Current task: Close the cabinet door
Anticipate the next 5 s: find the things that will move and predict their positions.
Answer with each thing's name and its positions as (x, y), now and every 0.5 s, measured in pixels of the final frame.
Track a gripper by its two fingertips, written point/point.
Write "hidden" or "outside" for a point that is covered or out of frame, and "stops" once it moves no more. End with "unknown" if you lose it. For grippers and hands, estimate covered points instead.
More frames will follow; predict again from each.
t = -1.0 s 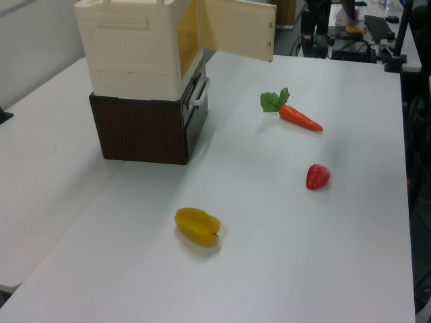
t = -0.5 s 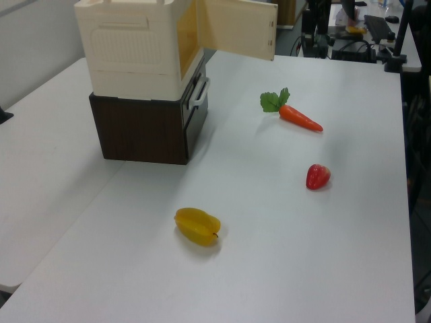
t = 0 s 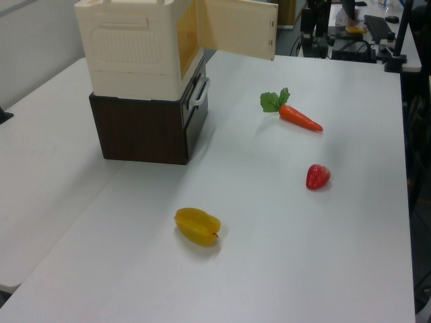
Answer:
cream cabinet door: (240, 26) (240, 26) (240, 26) (240, 26) (240, 26) (240, 26) (234, 29) (221, 34) (204, 37) (192, 38) (190, 38)
gripper: (319, 38)/(308, 47) (316, 40)/(312, 48) (318, 42)/(318, 42) (306, 35)/(306, 35) (286, 24)/(286, 24) (264, 25)/(264, 26) (251, 29)/(251, 30) (235, 34)/(235, 34) (206, 43)/(206, 43) (185, 43)/(185, 43) (181, 43)/(180, 43)

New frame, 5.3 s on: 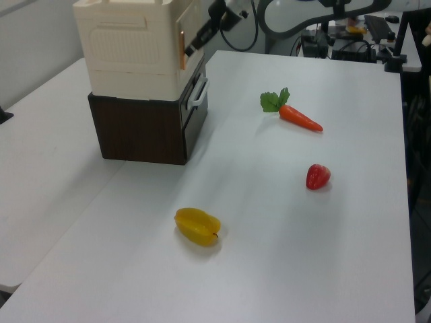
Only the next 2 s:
gripper: (187, 55)/(187, 55) (238, 73)/(238, 73) (288, 47)/(287, 48) (304, 48)/(292, 59) (310, 49)/(296, 61)

